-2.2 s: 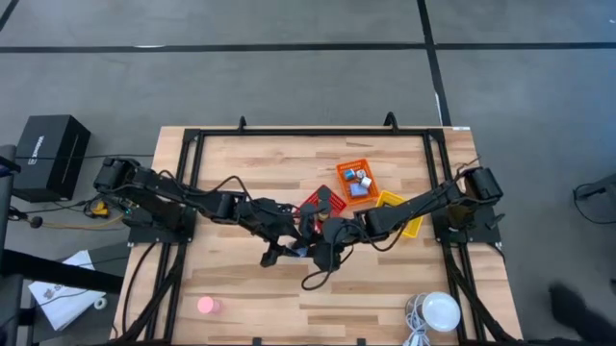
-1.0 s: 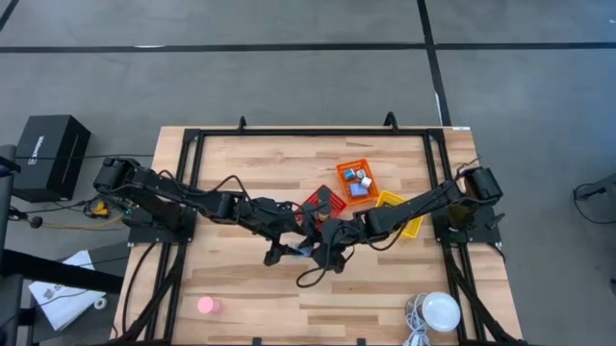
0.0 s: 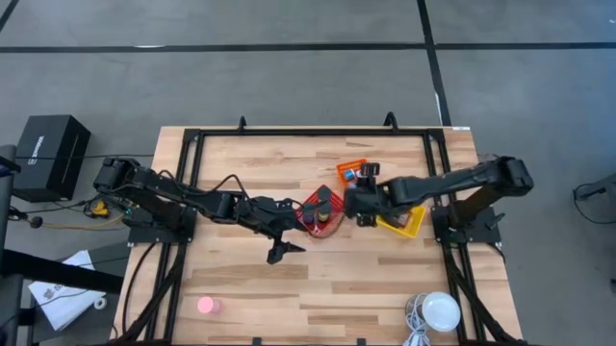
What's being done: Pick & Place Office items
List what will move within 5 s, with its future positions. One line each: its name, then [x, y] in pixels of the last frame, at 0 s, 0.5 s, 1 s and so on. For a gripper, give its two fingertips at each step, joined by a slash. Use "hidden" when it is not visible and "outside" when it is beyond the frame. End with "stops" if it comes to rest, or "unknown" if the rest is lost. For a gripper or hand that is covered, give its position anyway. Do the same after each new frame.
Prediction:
robot's left gripper: [307, 232]/[305, 250] [308, 232]/[305, 251] [308, 232]/[305, 251] [308, 232]/[306, 251] [309, 232]/[306, 250] [307, 240]/[304, 259] [287, 271]/[275, 292] [252, 281]/[236, 300] [252, 279]/[235, 298] [270, 261]/[262, 281] [271, 273]/[268, 288]
robot's right gripper: [356, 192]/[357, 185] [356, 187]/[356, 181] [356, 191]/[356, 180] [365, 199]/[366, 189] [370, 201]/[372, 190] [367, 234]/[363, 222] [362, 244]/[356, 233] stops

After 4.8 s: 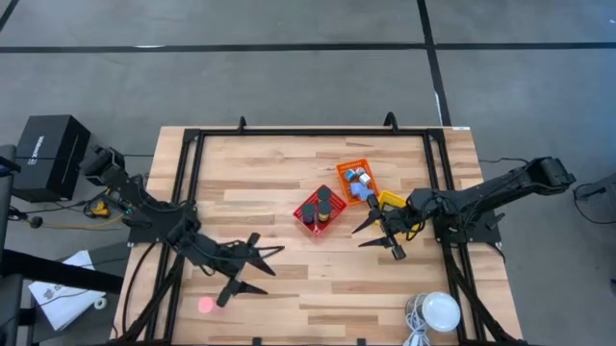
robot's left gripper: [275, 274]/[267, 292] [259, 273]/[258, 287] [257, 276]/[254, 290] [261, 271]/[262, 284] [264, 266]/[264, 280] [235, 278]/[238, 291] [219, 287]/[227, 302] [204, 293]/[215, 309] [206, 296]/[216, 312] [204, 299]/[213, 314] [201, 297]/[209, 310]

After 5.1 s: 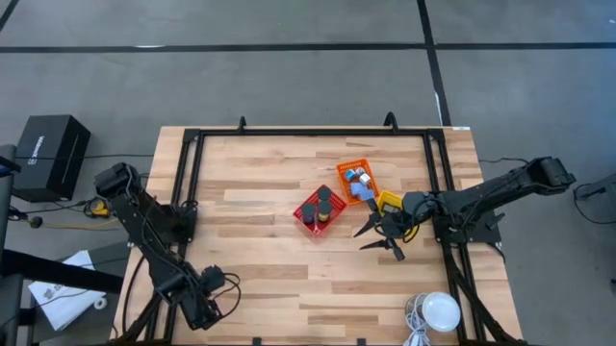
pink-lidded jar: hidden hidden hidden [285, 252] [309, 229] [307, 215] [310, 218] [313, 221] [316, 224] stops
robot's left gripper: [201, 298]/[208, 310] [211, 296]/[217, 307] [246, 273]/[250, 285] [278, 246]/[278, 258] [298, 221]/[295, 235] [306, 206]/[304, 220] [314, 212]/[312, 226] [318, 216]/[316, 229] [318, 217]/[316, 230] [319, 214]/[316, 230] [310, 193]/[310, 207]

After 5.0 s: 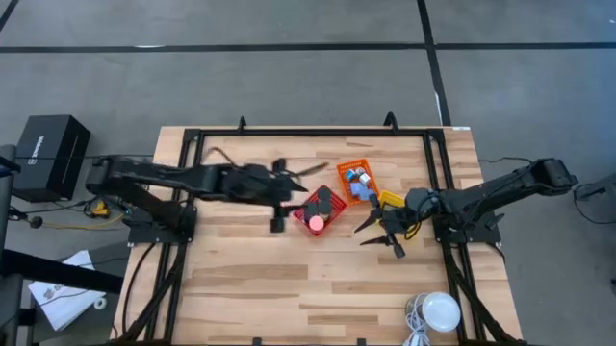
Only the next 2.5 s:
robot's left gripper: [310, 193]/[310, 207] [264, 178]/[264, 186] [243, 183]/[243, 189] [238, 189]/[238, 193] [241, 193]/[242, 197] [244, 196]/[244, 199]
robot's right gripper: [359, 246]/[354, 235] [369, 207]/[367, 196] [370, 195]/[369, 185] [374, 194]/[374, 184] [379, 199]/[379, 189] [379, 202]/[379, 192]

